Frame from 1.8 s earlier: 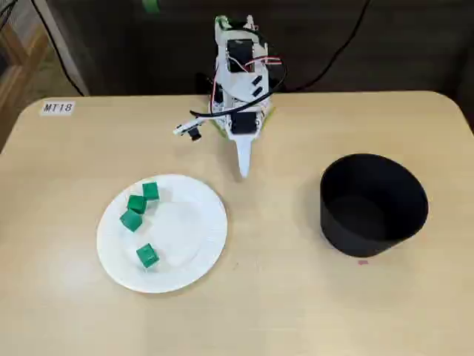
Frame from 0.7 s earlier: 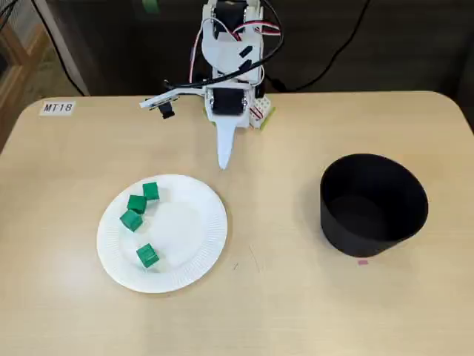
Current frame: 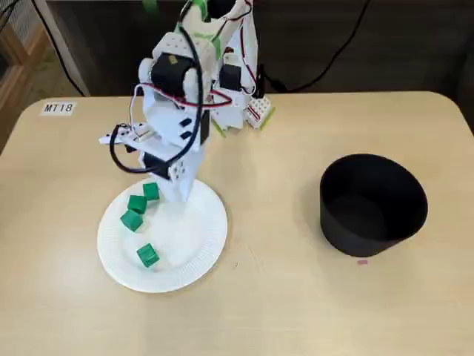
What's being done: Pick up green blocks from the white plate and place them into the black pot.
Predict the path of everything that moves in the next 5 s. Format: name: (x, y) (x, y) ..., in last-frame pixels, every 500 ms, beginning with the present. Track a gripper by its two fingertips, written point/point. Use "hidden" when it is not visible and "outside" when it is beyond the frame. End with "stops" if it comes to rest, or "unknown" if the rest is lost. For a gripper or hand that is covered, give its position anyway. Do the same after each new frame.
green block: (147, 256) (147, 256) (147, 256) (147, 256) (152, 253) (207, 256) (353, 194) (381, 160) (378, 185) (368, 215) (362, 229)
gripper: (179, 202)/(179, 202) (170, 218)/(148, 239) (166, 230)/(139, 252) (162, 235)/(137, 255) (158, 243)/(148, 250) (160, 261)/(150, 269) (383, 191)/(398, 194) (375, 161)/(388, 165) (371, 180)/(383, 186) (354, 192)/(377, 206) (229, 181)/(229, 181)

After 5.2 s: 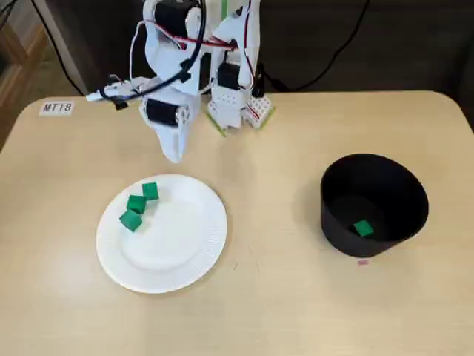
green block: (150, 191) (150, 191) (150, 191) (150, 191) (150, 191) (150, 191) (151, 188) (170, 213) (396, 176) (373, 194) (372, 219)
gripper: (181, 163)/(181, 163) (172, 156)/(172, 156) (166, 154)/(166, 154) (161, 159)/(156, 187) (156, 169)/(153, 193) (158, 171)/(156, 195) (158, 177)/(157, 187) (176, 210)/(174, 219) (393, 182)/(402, 182) (372, 197)/(381, 199) (362, 188)/(396, 197)

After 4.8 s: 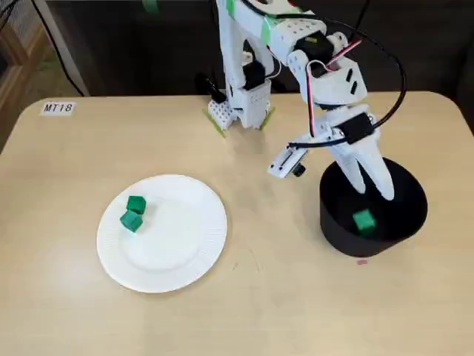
green block: (364, 221) (382, 216) stops
green block: (136, 205) (136, 205) (136, 205) (136, 205) (136, 205) (136, 205) (143, 204) (140, 205) (257, 192) (358, 182) (380, 188)
green block: (131, 220) (131, 220) (131, 220) (131, 220) (131, 220) (131, 220) (131, 220) (131, 220) (129, 229) (127, 236) (127, 236)
gripper: (364, 192)/(389, 200) (325, 189)/(325, 190) (204, 170)/(204, 170) (181, 163)/(181, 163) (166, 175)/(137, 179) (156, 190)/(123, 198) (155, 192)/(141, 196) (147, 197)/(137, 200) (214, 222)/(208, 229) (362, 179)/(370, 180) (374, 187)/(385, 189)

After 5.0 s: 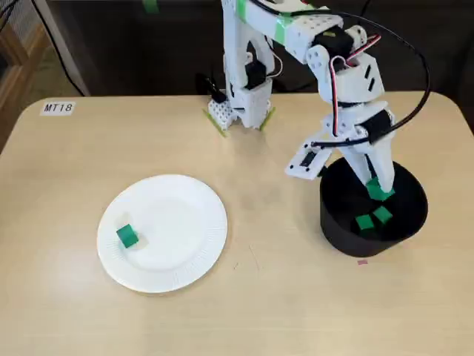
green block: (380, 188) (373, 207) (370, 218) stops
green block: (127, 236) (127, 236) (127, 236) (127, 236) (127, 236) (127, 236) (127, 236) (174, 211) (253, 168) (331, 126) (366, 156)
gripper: (374, 187)/(385, 189) (361, 182)/(410, 193) (275, 196)/(275, 196) (161, 193)/(161, 193) (145, 211)/(101, 232) (144, 217)/(108, 239) (141, 219)/(114, 237) (132, 234)/(121, 240) (148, 228)/(137, 235) (321, 141)/(325, 138) (369, 168)/(379, 167)

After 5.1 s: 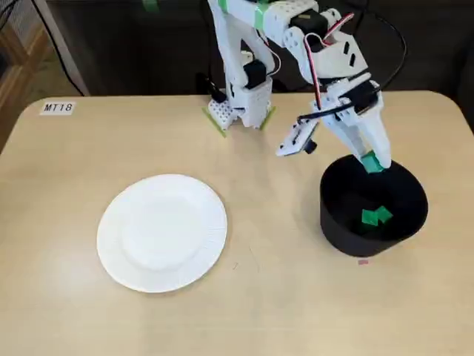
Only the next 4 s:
green block: (373, 162) (377, 177) (384, 234) (379, 235) stops
gripper: (374, 167)/(384, 167) (377, 181)/(388, 182) (365, 184)/(411, 189) (283, 141)/(283, 141) (250, 146)/(250, 146) (248, 172)/(248, 172) stops

